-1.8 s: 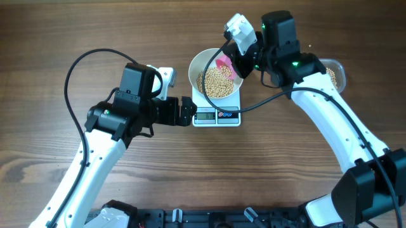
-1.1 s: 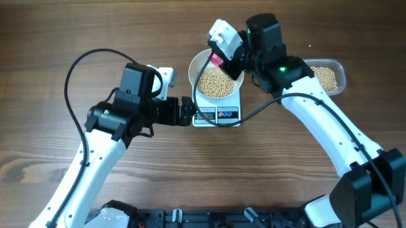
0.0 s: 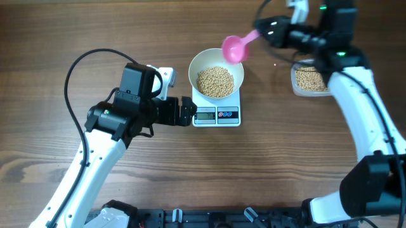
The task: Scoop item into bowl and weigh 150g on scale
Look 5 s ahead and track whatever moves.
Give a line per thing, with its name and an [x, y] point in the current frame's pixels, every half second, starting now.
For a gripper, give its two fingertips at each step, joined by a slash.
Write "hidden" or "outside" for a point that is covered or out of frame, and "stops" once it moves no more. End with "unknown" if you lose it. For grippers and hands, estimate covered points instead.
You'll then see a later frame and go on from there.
pink plastic scoop: [240, 47] [290, 37] [298, 39] [300, 41] [325, 44] [337, 59] [331, 64] [327, 69] [327, 73] [329, 73] [326, 74]
robot's right gripper: [257, 23]/[258, 23] [315, 17]/[315, 17] [322, 19]/[322, 19] [324, 20]/[324, 20] [350, 28]/[350, 28] [355, 40]/[355, 39] [335, 46]/[335, 46] [327, 51]/[327, 50] [327, 55]/[328, 55] [332, 53]/[332, 53] [318, 61]/[318, 61]

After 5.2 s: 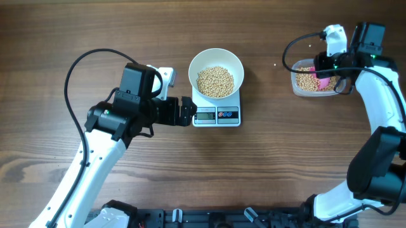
pink plastic scoop: [322, 75] [311, 77] [311, 77] [314, 77] [316, 77] [321, 77] [330, 75] [334, 71] [320, 59] [287, 39] [249, 41]
robot's right gripper: [315, 61]/[315, 61] [309, 63]/[309, 63] [308, 64]/[308, 64] [320, 68]/[320, 68] [323, 66]/[323, 66] [333, 67]/[333, 67] [344, 67]/[344, 67] [350, 63]/[350, 63] [336, 56]/[336, 56] [298, 26]/[298, 26] [258, 27]/[258, 27]

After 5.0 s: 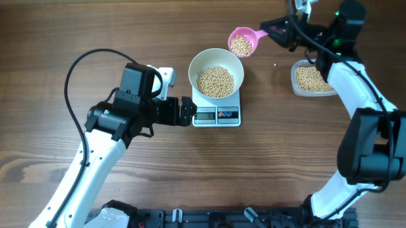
pink plastic scoop: [249, 41] [232, 46] [225, 54] [228, 64] [218, 64] [220, 65] [228, 67] stops
robot's right gripper: [258, 27]/[258, 27] [236, 29]/[236, 29] [224, 38]/[224, 38] [220, 39]/[221, 39] [209, 43]/[209, 42] [212, 40]/[212, 40] [214, 43]/[215, 41] [217, 34]/[240, 17] [275, 32]/[302, 33] [255, 59]/[273, 69] [255, 57]/[264, 65]

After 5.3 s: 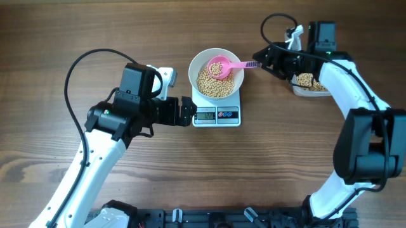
pink plastic scoop: [228, 67] [228, 67] [228, 67] [228, 66] [228, 61] [227, 58] [229, 54] [229, 47] [227, 54] [217, 56] [215, 49]
robot's right gripper: [253, 57]/[261, 65] [248, 61]/[253, 66] [250, 62]/[252, 63] [249, 60]/[249, 60] [251, 52]/[251, 53] [249, 48]/[249, 48] [252, 46]/[252, 46] [249, 39]/[249, 38] [236, 52]/[236, 52] [221, 58]/[221, 58] [221, 52]/[221, 52]

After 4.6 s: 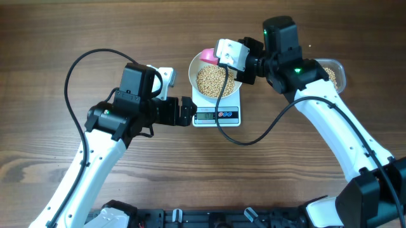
pink plastic scoop: [215, 56] [215, 47] [240, 33] [289, 43] [329, 56] [326, 67] [329, 71] [326, 72] [320, 75] [317, 77] [318, 78]
robot's right gripper: [221, 58]/[221, 57] [219, 48]/[219, 48] [259, 24]/[259, 24] [325, 32]/[325, 32] [351, 50]/[352, 50] [335, 56]/[335, 56] [337, 58]/[337, 58] [333, 63]/[333, 63] [321, 65]/[322, 65] [322, 68]/[322, 68] [334, 71]/[334, 71]

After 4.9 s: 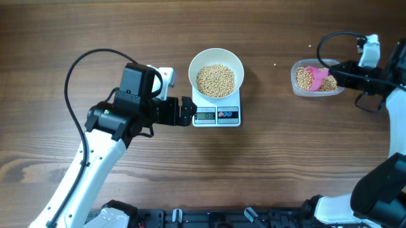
pink plastic scoop: [318, 78] [321, 79] [323, 79] [325, 77] [307, 69] [289, 60] [246, 57] [224, 52] [227, 56] [228, 63] [223, 60]
robot's right gripper: [331, 70]/[332, 70] [340, 74]/[340, 74] [343, 76]/[343, 76] [360, 77]/[360, 77] [362, 70]/[362, 70] [324, 58]/[324, 58] [269, 47]/[269, 47] [244, 43]/[244, 43] [241, 46]/[241, 46] [236, 53]/[236, 53] [228, 53]/[228, 53]

